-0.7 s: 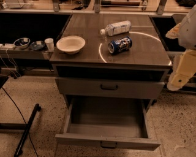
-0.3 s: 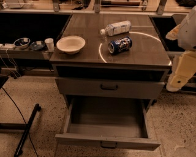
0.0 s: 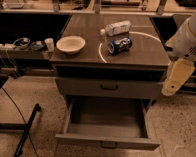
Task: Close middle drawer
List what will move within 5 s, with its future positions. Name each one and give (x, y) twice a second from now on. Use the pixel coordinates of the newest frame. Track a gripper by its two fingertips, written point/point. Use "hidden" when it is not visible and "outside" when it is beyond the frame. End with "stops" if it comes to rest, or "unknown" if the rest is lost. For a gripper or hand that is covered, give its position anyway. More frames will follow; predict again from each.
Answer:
robot gripper: (166, 45)/(166, 94) (160, 71)/(160, 120) (160, 87)/(161, 136) (163, 98)/(166, 146) (164, 101)/(169, 149) (164, 102)/(170, 149) (164, 107)/(169, 152) (162, 113)/(168, 154) (161, 119)/(169, 156) (151, 135)/(159, 156) (146, 145)/(149, 154)

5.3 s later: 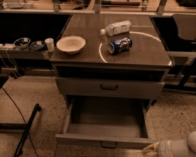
grey drawer with black handle: (108, 123) (108, 123) (108, 122) (108, 121) (108, 119) (108, 115) (108, 112) (108, 111) (108, 109) (108, 105) (108, 102)
robot gripper: (142, 151)/(142, 153) (131, 149)/(132, 151) (127, 146)/(128, 148) (125, 144)/(126, 146) (124, 142)/(125, 144) (122, 135)/(122, 137) (121, 130)/(121, 132) (120, 127)/(120, 129) (120, 123)/(120, 125) (118, 117)/(118, 119) (116, 112)/(117, 113)

